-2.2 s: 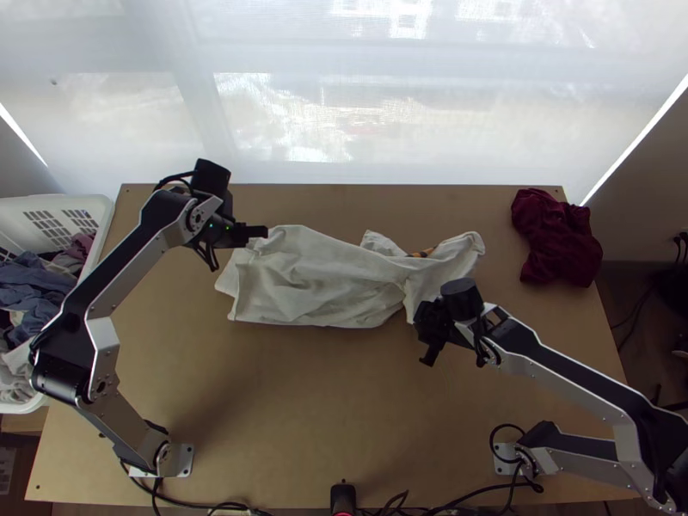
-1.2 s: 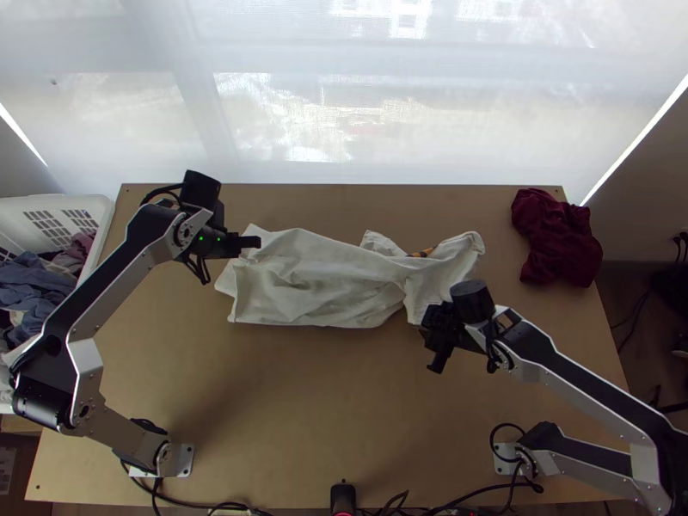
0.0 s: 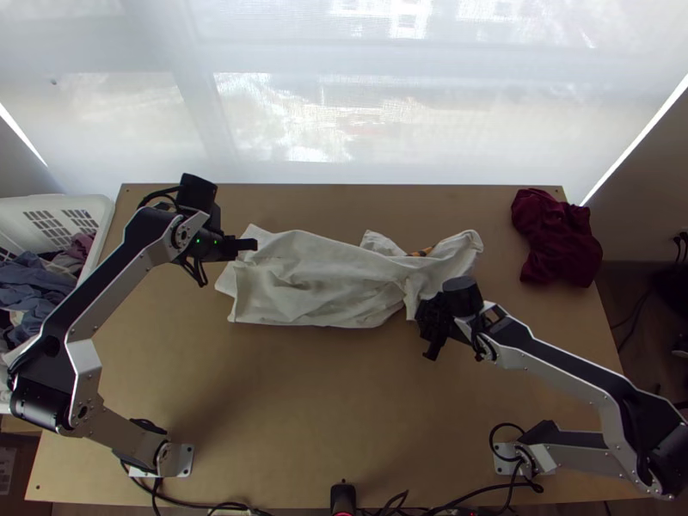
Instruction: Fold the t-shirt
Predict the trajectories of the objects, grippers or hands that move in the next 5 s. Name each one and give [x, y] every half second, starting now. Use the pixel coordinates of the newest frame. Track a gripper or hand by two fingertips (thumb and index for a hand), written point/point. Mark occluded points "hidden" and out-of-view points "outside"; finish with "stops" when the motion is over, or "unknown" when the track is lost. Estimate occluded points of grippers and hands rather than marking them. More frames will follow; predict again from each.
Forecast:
white printed t-shirt: [344, 278] [344, 278] [344, 278] [344, 278] [343, 278] [341, 276] [339, 264] [359, 230] [328, 273] [325, 315] [330, 315]
robot's left gripper: [233, 255]/[233, 255] [233, 255]/[233, 255] [231, 257]/[231, 257] [227, 257]/[227, 257] [226, 254]/[226, 254] [217, 246]/[217, 246] [189, 224]/[189, 224] [128, 199]/[128, 199] outside outside [128, 234]/[128, 234]
robot's right gripper: [416, 318]/[421, 305] [422, 308]/[424, 303] [404, 324]/[413, 304] [402, 320]/[412, 300] [416, 296]/[416, 296] [440, 267]/[441, 267] [485, 220]/[486, 219] [571, 182]/[572, 181] [674, 207]/[676, 205] [654, 260]/[656, 258] [531, 248]/[532, 247]

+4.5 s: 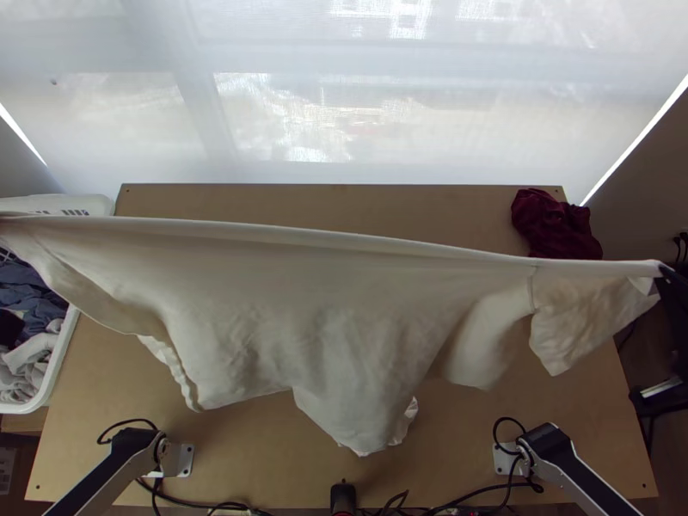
white printed t-shirt: [325, 315] [330, 315] [335, 316] [332, 308] [325, 294] [318, 280] [317, 278] [317, 282] [317, 289] [317, 296] [318, 301]
hand on the right: outside outside outside outside outside [398, 514]/[407, 490] [401, 514]/[411, 506] outside outside outside outside
robot's left gripper: outside [128, 234]/[128, 234] [190, 211]/[190, 211] [186, 186]/[186, 186] [183, 177]/[183, 177] [203, 163]/[203, 163] [199, 170]/[199, 170] [194, 178]/[194, 178] [193, 203]/[193, 203] [190, 224]/[190, 224] [193, 244]/[193, 244]
robot's right gripper: [654, 260]/[656, 258] [531, 248]/[532, 247] [455, 203]/[456, 202] [427, 171]/[428, 170] [409, 165]/[409, 164] [396, 151]/[397, 150] [393, 158]/[393, 157] [399, 179]/[399, 178] [398, 199]/[399, 198] [401, 230]/[402, 229] [403, 248]/[404, 247]

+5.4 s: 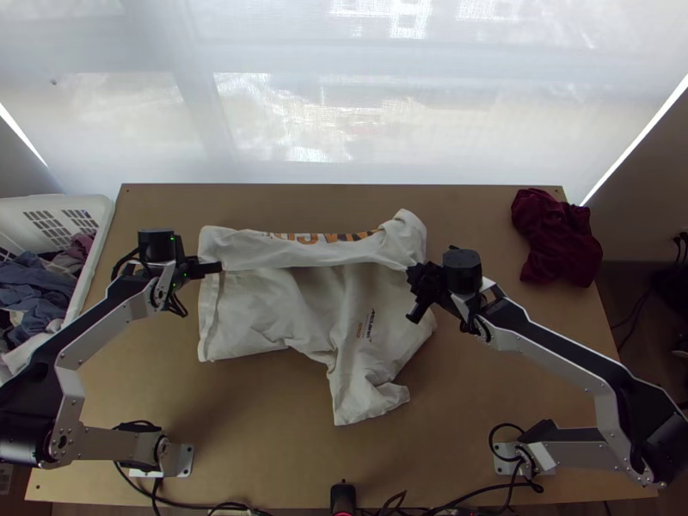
white printed t-shirt: [318, 304] [318, 304] [318, 304] [318, 304] [318, 304] [318, 304] [318, 304] [317, 304] [318, 301] [316, 295] [314, 290]
robot's left gripper: [195, 261]/[195, 261] [195, 270]/[203, 270] [188, 311]/[211, 310] [186, 350]/[209, 349] [208, 345]/[208, 345] [202, 336]/[202, 336] [196, 339]/[196, 339] [194, 338]/[194, 338] [183, 324]/[183, 324] [172, 320]/[172, 320] [170, 311]/[170, 311]
robot's right gripper: [405, 268]/[406, 268] [401, 284]/[411, 267] [400, 288]/[424, 253] [409, 291]/[436, 255] [408, 333]/[427, 293] [412, 409]/[417, 364] [402, 421]/[404, 384] [396, 393]/[396, 392] [415, 368]/[415, 367] [416, 344]/[416, 343] [424, 319]/[424, 318]

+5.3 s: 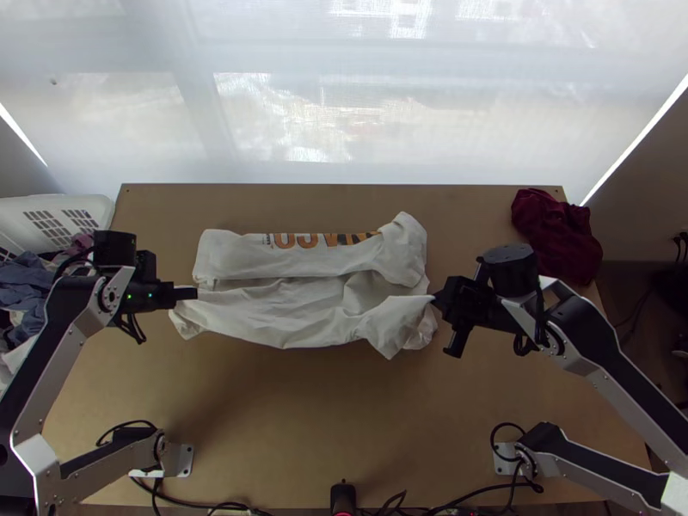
white printed t-shirt: [313, 286] [313, 279] [315, 272] [316, 266] stops
robot's left gripper: [175, 296]/[175, 296] [188, 265]/[188, 265] [197, 236]/[197, 236] [199, 225]/[199, 225] [201, 223]/[201, 223] [206, 227]/[212, 227] [183, 235]/[216, 236] [187, 250]/[221, 250] [194, 253]/[227, 252] [197, 257]/[229, 256] [209, 259]/[227, 258]
robot's right gripper: [426, 298]/[427, 298] [433, 262]/[434, 261] [433, 225]/[433, 225] [428, 198]/[428, 198] [423, 199]/[423, 198] [422, 214]/[425, 210] [420, 220]/[439, 193] [400, 214]/[419, 181] [358, 259]/[370, 224] [352, 282]/[362, 250] [358, 287]/[369, 256]

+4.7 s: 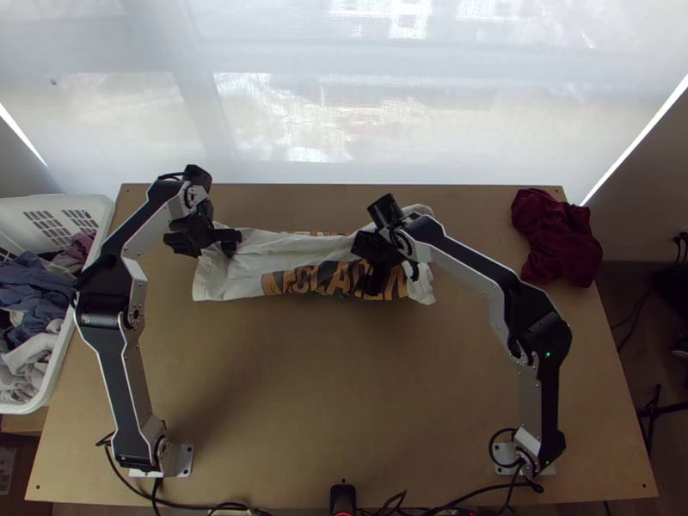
white printed t-shirt: [317, 261] [317, 261] [316, 257] [315, 256] [313, 256] [311, 257] [312, 256] [317, 252] [326, 246] [342, 243] [360, 243]
robot's left gripper: [200, 258]/[230, 257] [217, 257]/[221, 257] [221, 234]/[223, 234] [235, 225]/[237, 225] [202, 250]/[209, 249] [187, 262]/[218, 255] [210, 262]/[228, 258] [225, 231]/[228, 230] [254, 217]/[256, 217] [289, 196]/[291, 196] [346, 188]/[348, 188]
robot's right gripper: [355, 285]/[365, 254] [360, 288]/[370, 257] [361, 289]/[372, 259] [360, 289]/[371, 258] [355, 287]/[365, 256] [353, 288]/[364, 257] [351, 288]/[362, 257] [350, 286]/[360, 255] [350, 286]/[361, 255] [356, 256]/[372, 222] [401, 237]/[425, 203]

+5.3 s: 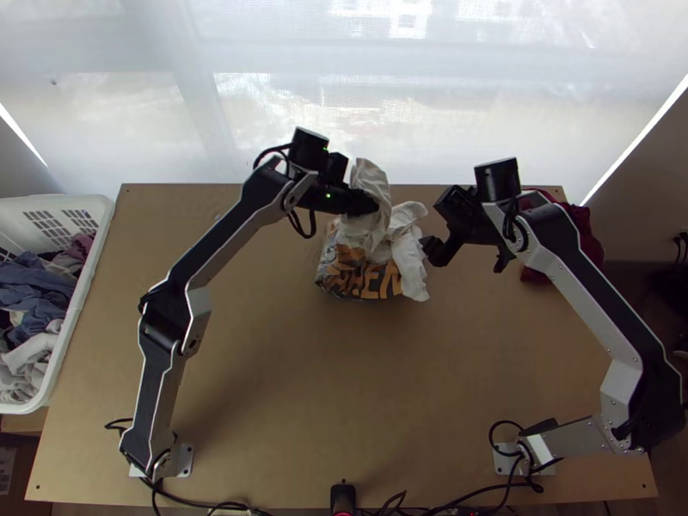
white printed t-shirt: [371, 243] [366, 242] [362, 242] [365, 245] [373, 249] [376, 254] [379, 258] stops
robot's left gripper: [379, 211]/[381, 212] [357, 209]/[359, 209] [326, 194]/[328, 194] [350, 221]/[352, 221] [373, 223]/[396, 228] [329, 204]/[354, 202] [326, 233]/[352, 234] [339, 252]/[366, 257] [331, 247]/[359, 253] [308, 233]/[338, 237] [312, 242]/[340, 247]
robot's right gripper: [417, 242]/[443, 209] [425, 249]/[451, 217] [425, 252]/[450, 219] [426, 251]/[452, 217] [428, 256]/[453, 223] [399, 239]/[422, 205] [363, 269]/[380, 238] [373, 286]/[391, 256] [376, 262]/[397, 230] [372, 295]/[382, 257] [367, 298]/[371, 261]

